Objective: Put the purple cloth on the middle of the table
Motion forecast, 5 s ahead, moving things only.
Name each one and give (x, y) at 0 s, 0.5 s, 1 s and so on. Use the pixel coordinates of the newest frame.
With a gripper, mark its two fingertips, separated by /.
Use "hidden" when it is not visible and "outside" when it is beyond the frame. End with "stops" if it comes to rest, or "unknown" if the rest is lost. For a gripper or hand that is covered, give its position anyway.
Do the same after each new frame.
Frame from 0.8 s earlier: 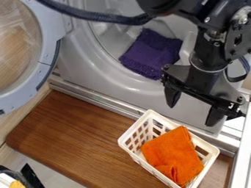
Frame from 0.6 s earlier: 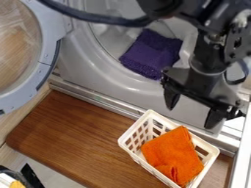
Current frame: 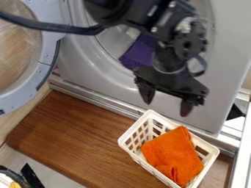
purple cloth: (151, 54) (151, 54) (150, 55) (150, 56) (149, 57) (143, 63) (138, 68) (126, 88) (115, 107) (103, 127) (103, 135)
black robot gripper: (148, 104)/(184, 117) (136, 86)/(166, 95) (139, 76)/(164, 84) (142, 67)/(163, 72) (150, 62)/(159, 64) (146, 65)/(154, 68) (141, 66)/(149, 68) (129, 85)/(138, 87) (118, 104)/(126, 106) (107, 123)/(114, 125) (112, 129)/(120, 132)

